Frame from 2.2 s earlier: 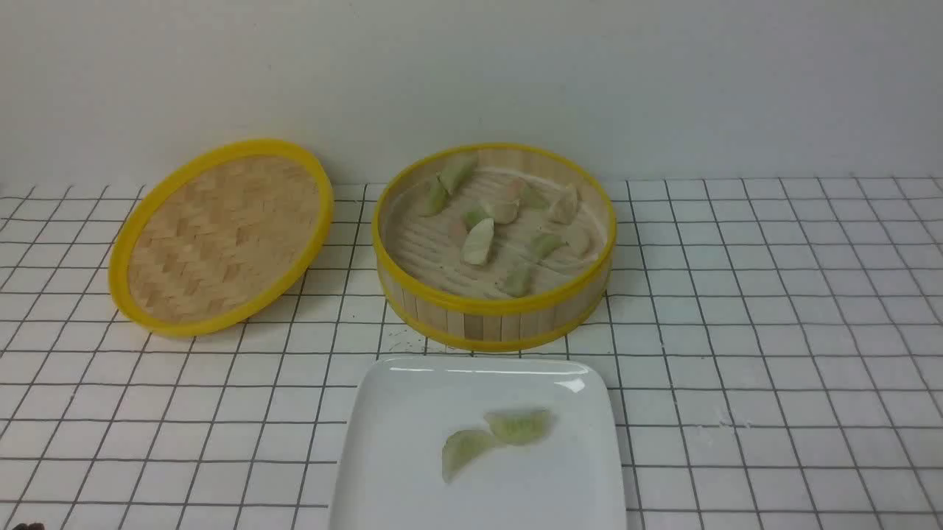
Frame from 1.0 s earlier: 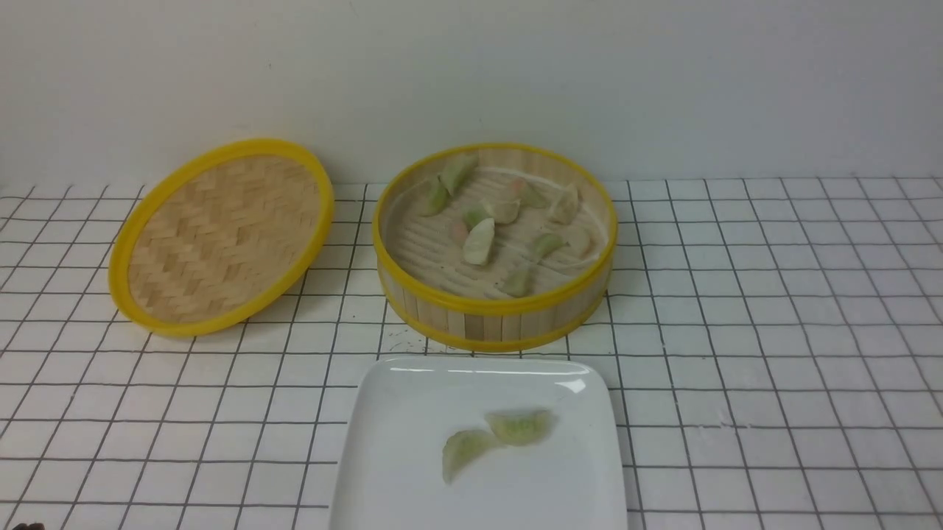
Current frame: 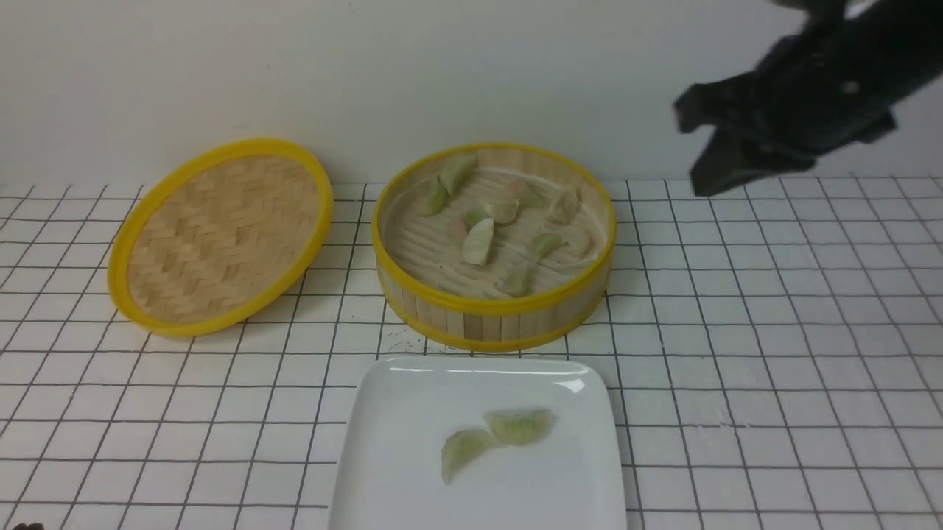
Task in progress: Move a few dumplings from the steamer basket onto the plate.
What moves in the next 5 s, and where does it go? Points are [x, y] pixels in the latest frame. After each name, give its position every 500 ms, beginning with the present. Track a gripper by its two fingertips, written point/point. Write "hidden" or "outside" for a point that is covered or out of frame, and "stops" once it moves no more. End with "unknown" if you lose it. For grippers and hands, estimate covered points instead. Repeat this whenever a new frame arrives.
pale pink dumpling: [578, 239] [578, 239] hidden hidden hidden [466, 384] [483, 387] [502, 390] [502, 390] hidden [502, 390]
green dumpling: [517, 280] [517, 280] [519, 280] [522, 280] hidden hidden hidden [523, 280] hidden [494, 495] [497, 519]
robot's right gripper: [692, 179]/[692, 179] [557, 205]/[571, 199] [565, 253]/[597, 236] [550, 214]/[570, 210] [484, 397]/[507, 385] [437, 380]/[478, 357] [500, 218]/[546, 204] [509, 284]/[542, 277] [490, 186]/[512, 182] [475, 488]/[498, 474] [470, 388]/[518, 355]

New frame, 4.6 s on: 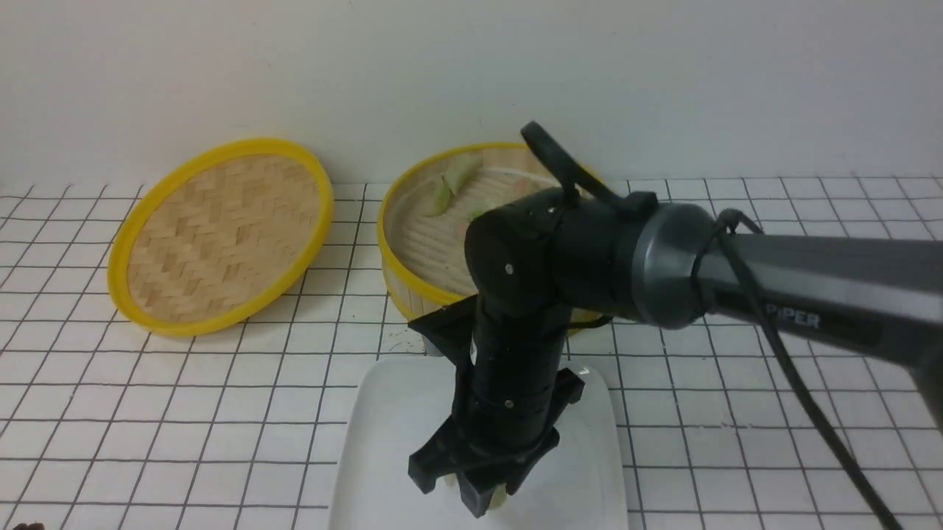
green dumpling: [494, 495] [498, 526] stops
green dumpling: hidden hidden [545, 244] hidden hidden [507, 471] [498, 479] stops
robot's right gripper: [475, 504]/[503, 486] [488, 303]/[538, 275] [530, 224]/[575, 211] [533, 239]/[564, 231] [491, 257]/[530, 245] [500, 469]/[537, 450] [496, 418]/[544, 394] [838, 210]/[844, 207] outside outside outside

